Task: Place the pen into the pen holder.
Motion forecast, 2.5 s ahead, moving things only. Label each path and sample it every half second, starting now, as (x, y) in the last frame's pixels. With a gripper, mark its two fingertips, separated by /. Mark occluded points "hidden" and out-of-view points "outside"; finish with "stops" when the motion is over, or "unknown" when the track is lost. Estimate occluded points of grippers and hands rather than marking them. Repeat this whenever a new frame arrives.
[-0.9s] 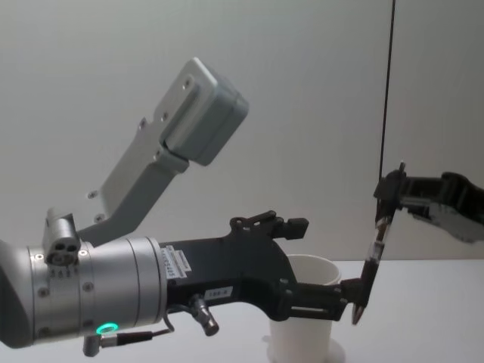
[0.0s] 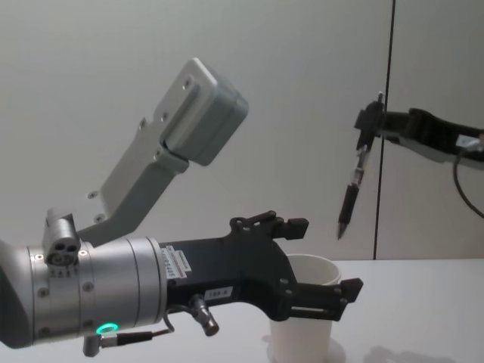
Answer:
black ballpoint pen: (360, 166) (340, 171) (321, 194) (310, 233) (317, 296) (315, 296)
right gripper: (358, 119)/(365, 123) (335, 127)/(341, 130) (314, 153)/(319, 154) (296, 179)/(302, 181) (282, 192)/(292, 195) (277, 193)/(291, 196)

